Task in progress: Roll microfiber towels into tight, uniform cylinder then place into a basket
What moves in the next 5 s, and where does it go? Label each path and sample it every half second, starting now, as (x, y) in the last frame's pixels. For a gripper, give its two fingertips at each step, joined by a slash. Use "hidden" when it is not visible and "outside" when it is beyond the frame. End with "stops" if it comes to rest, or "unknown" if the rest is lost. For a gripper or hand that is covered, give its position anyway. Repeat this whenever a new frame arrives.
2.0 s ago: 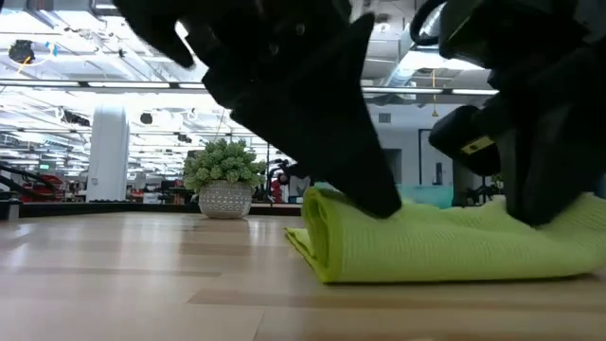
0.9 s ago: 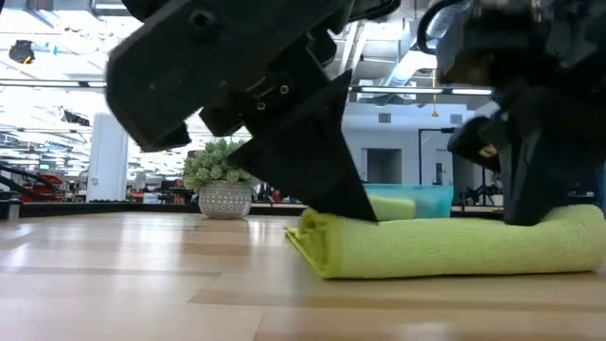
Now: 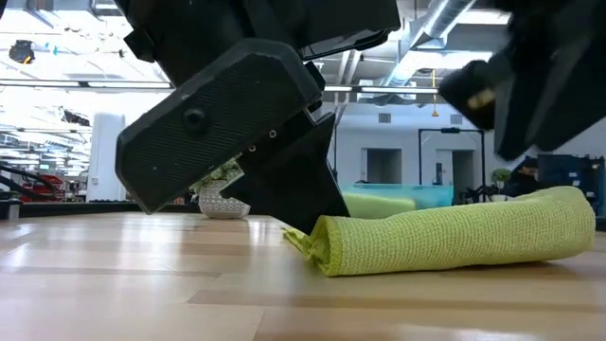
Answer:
yellow-green microfiber towel: (448, 237) (451, 240) (448, 241) (446, 232) (444, 224) (444, 219) (445, 221) (426, 218) (416, 220) (409, 222) (404, 223)
robot's left gripper: (351, 244)/(353, 250) (354, 243)/(356, 249) (376, 195)/(379, 200) (369, 255)/(369, 256) (371, 243)/(371, 243) (340, 229)/(340, 229) (341, 238)/(341, 238) (364, 263)/(364, 263) (384, 128)/(384, 128) (341, 225)/(341, 225) (337, 230)/(337, 230)
robot's right gripper: (541, 146)/(503, 155) (502, 251)/(429, 218) (458, 248)/(455, 247) (508, 239)/(503, 238) (485, 195)/(480, 196) (438, 197)/(433, 199) (451, 194)/(445, 197) (410, 187)/(407, 191) (400, 201)/(397, 204) (402, 198)/(383, 213) (403, 155)/(392, 165)

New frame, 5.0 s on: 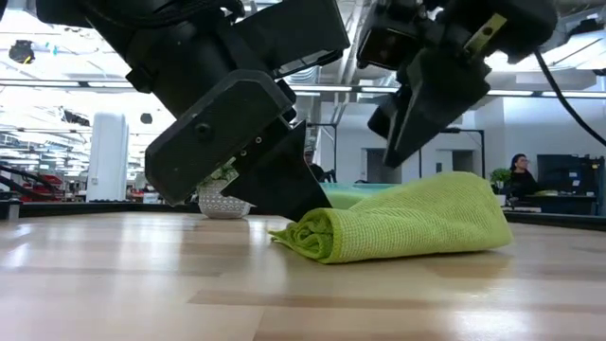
yellow-green microfiber towel: (404, 223) (407, 230) (420, 230) (428, 229) (428, 228) (422, 228) (422, 221) (424, 211) (427, 202) (419, 207) (411, 215)
robot's left gripper: (337, 230)/(337, 230) (360, 181)/(360, 181) (346, 198)/(346, 198) (381, 180)/(381, 180) (404, 195)/(404, 195) (395, 232)/(395, 232) (391, 234)/(391, 234) (343, 223)/(343, 223) (333, 245)/(333, 245) (351, 227)/(351, 227) (352, 162)/(352, 162)
robot's right gripper: (403, 155)/(392, 165) (439, 229)/(435, 230) (461, 226)/(454, 228) (455, 198)/(444, 201) (534, 156)/(460, 166) (508, 256)/(442, 215) (447, 235)/(429, 220) (492, 235)/(478, 231) (464, 179)/(456, 181) (412, 168)/(406, 172) (436, 226)/(430, 230)

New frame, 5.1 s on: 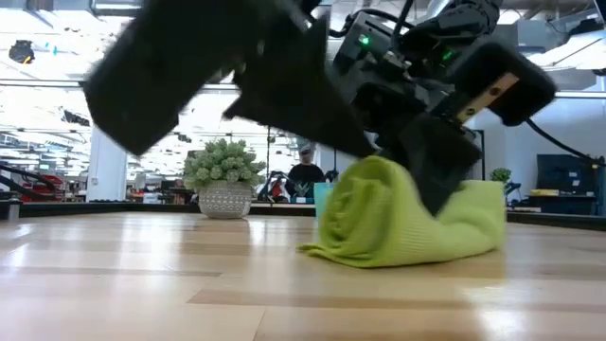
yellow-green microfiber towel: (409, 217) (386, 215) (376, 214) (375, 215) (373, 215) (370, 217) (367, 218) stops
robot's left gripper: (370, 149)/(370, 149) (386, 110)/(386, 110) (320, 181)/(320, 181) (307, 183)/(307, 183) (326, 158)/(326, 158) (279, 226)/(279, 226) (311, 161)/(311, 161) (290, 227)/(290, 227) (290, 227)/(290, 227) (290, 228)/(290, 228) (298, 186)/(298, 186)
robot's right gripper: (419, 220)/(412, 225) (399, 207)/(371, 230) (409, 182)/(370, 211) (436, 144)/(403, 169) (423, 189)/(421, 190) (425, 190)/(418, 196) (405, 130)/(374, 162) (424, 193)/(408, 206) (371, 171)/(360, 182) (352, 213)/(329, 232) (369, 249)/(351, 252)

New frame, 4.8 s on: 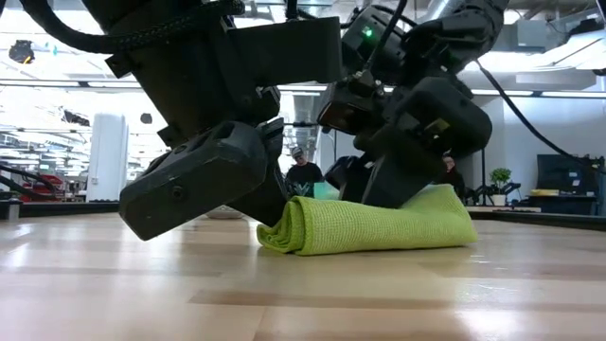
yellow-green microfiber towel: (368, 223) (364, 219) (397, 142) (406, 106) (379, 143) (363, 180) (359, 187) (358, 190) stops
robot's left gripper: (290, 227)/(290, 227) (247, 96)/(247, 96) (187, 63)/(187, 63) (184, 67)/(184, 67) (200, 99)/(200, 99) (220, 132)/(220, 132) (220, 132)/(220, 132) (221, 133)/(221, 133) (226, 135)/(226, 135) (240, 138)/(240, 138) (378, 124)/(378, 124)
robot's right gripper: (373, 235)/(344, 244) (371, 263)/(368, 263) (424, 180)/(421, 180) (384, 91)/(383, 91) (368, 146)/(368, 145) (351, 188)/(351, 187) (348, 191)/(348, 189) (351, 163)/(351, 160) (349, 200)/(350, 200) (360, 152)/(363, 153) (438, 102)/(435, 104)

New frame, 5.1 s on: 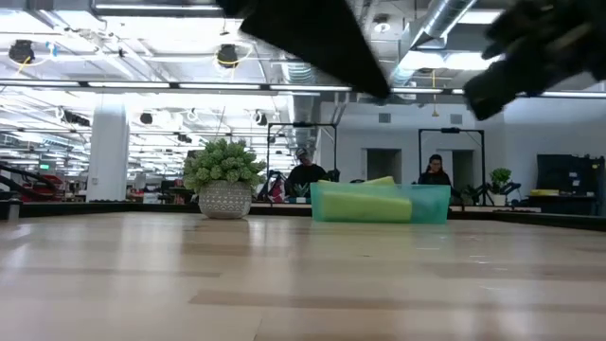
robot's left gripper: (385, 92)/(385, 92) (379, 12)/(379, 12) (258, 32)/(258, 32) (145, 11)/(145, 11) (138, 42)/(138, 42) (151, 67)/(151, 67) (156, 74)/(156, 74) (156, 81)/(156, 81) stops
robot's right gripper: (469, 87)/(468, 87) (581, 30)/(580, 31) outside outside outside (588, 19)/(583, 21) (509, 56)/(507, 57) (490, 70)/(488, 72) stops

